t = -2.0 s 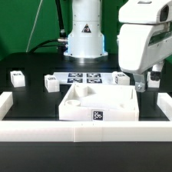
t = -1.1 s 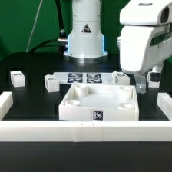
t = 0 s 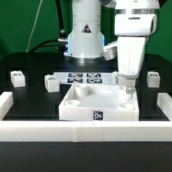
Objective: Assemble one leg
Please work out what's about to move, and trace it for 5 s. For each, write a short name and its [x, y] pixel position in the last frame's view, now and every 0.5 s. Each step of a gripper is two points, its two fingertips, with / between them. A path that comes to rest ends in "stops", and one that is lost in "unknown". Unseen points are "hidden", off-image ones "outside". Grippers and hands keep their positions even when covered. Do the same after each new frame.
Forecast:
white square tabletop: [101, 102] [101, 102] [101, 102] [101, 102] [100, 102] [100, 103] [99, 104] [107, 105] [127, 108] [129, 109] [131, 109]
gripper: [131, 92]/[134, 84] [114, 80]/[118, 73] [110, 89]/[111, 81] [102, 98]/[104, 88] [103, 94]/[104, 91] [103, 93]/[104, 92] [99, 93]/[99, 93] [101, 95]/[101, 94] [118, 98]/[118, 97] [122, 99]/[122, 98] [123, 101]/[120, 96]

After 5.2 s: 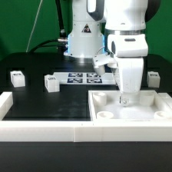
gripper: [124, 104]/[119, 94] [124, 104]/[119, 94] [137, 82]/[135, 75] [132, 82]/[140, 75] [135, 79]/[154, 75] [139, 80]/[163, 78] [144, 80]/[169, 78] [140, 79]/[165, 79] [142, 74]/[166, 75] [141, 76]/[165, 76] [141, 78]/[163, 78]

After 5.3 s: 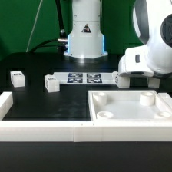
white table leg with tags: [153, 80] [152, 80] [152, 80] [152, 72] [148, 68] [136, 59] [134, 56] [143, 63] [148, 65] [157, 67] [162, 79]
gripper: [141, 78]/[162, 77] [147, 77]/[156, 77] [146, 77]/[156, 77] [145, 63]/[156, 63] [146, 67]/[157, 67] [126, 54]/[137, 53] [126, 53]/[137, 52] [140, 62]/[153, 60] [139, 64]/[152, 62] [150, 66]/[164, 64] [155, 81]/[170, 79]

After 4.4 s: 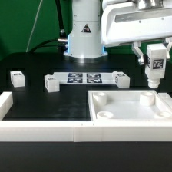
white table leg with tags: [156, 65] [161, 77] [165, 87] [165, 93] [165, 95] [166, 97] stops
gripper: [148, 64]/[162, 62] [155, 80]/[170, 78] [155, 83]/[170, 80] [153, 93]/[168, 91] [157, 97]/outside [153, 98]/outside [148, 98]/outside [144, 89]/outside [149, 91]/outside [149, 93]/outside [158, 92]/outside

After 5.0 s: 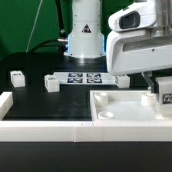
gripper: [158, 92]/outside [156, 91]/outside [158, 89]/[169, 93] [165, 88]/[169, 93] [162, 86]/[170, 97] [156, 87]/outside [152, 90]/outside [148, 92]/outside [158, 92]/outside [158, 92]/outside [160, 91]/outside

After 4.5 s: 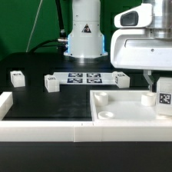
gripper: [158, 92]/outside [160, 91]/outside [166, 90]/[170, 95] [165, 89]/outside [158, 88]/outside [151, 90]/outside [148, 93]/outside [158, 93]/outside [160, 92]/outside [165, 92]/[170, 97] [170, 91]/[170, 97]

